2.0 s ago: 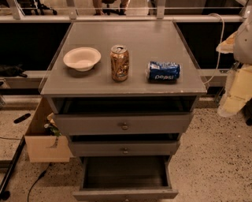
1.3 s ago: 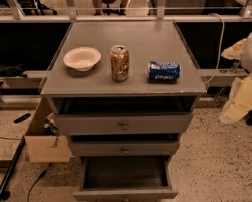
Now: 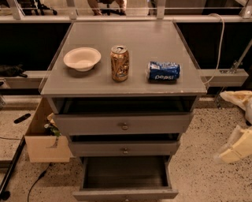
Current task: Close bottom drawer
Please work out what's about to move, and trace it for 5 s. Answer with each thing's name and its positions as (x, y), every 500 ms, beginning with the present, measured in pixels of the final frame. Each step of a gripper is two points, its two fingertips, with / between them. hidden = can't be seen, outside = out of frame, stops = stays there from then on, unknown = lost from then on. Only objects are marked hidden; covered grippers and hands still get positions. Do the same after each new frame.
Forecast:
robot gripper with yellow fingers: (220, 94)/(216, 159) (214, 116)/(208, 175) (208, 138)/(201, 191) (205, 153)/(197, 200) (207, 154)/(200, 200) (215, 152)/(205, 200) (206, 154)/(196, 200) (191, 161)/(181, 200) (183, 166)/(172, 200) (178, 171)/(169, 198) (172, 176)/(165, 194)

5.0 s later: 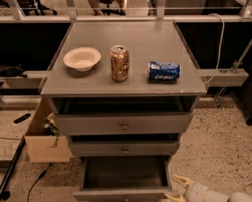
robot gripper with yellow fingers: (172, 176)/(165, 194) (163, 179)/(162, 182) (159, 180)/(159, 183) (160, 186)/(159, 189) (161, 188)/(160, 192) (156, 191)/(155, 195) (154, 195)/(153, 198) (151, 197)/(150, 200) (149, 197)/(148, 200) (147, 196)/(147, 199) (149, 197)/(148, 200)

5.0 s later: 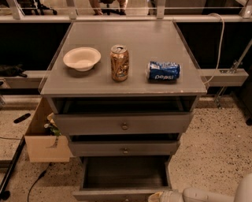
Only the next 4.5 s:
grey bottom drawer: (126, 178) (126, 178) (126, 176) (126, 173) (126, 170) (126, 166) (126, 162) (126, 162) (126, 162) (125, 157)
robot gripper with yellow fingers: (149, 197)/(148, 200) (149, 198)/(148, 200) (149, 194)/(149, 200) (148, 188)/(149, 198) (147, 184)/(146, 187) (147, 178)/(146, 180) (147, 175)/(146, 177) (148, 178)/(147, 180) (145, 174)/(144, 176) (145, 167)/(140, 178)

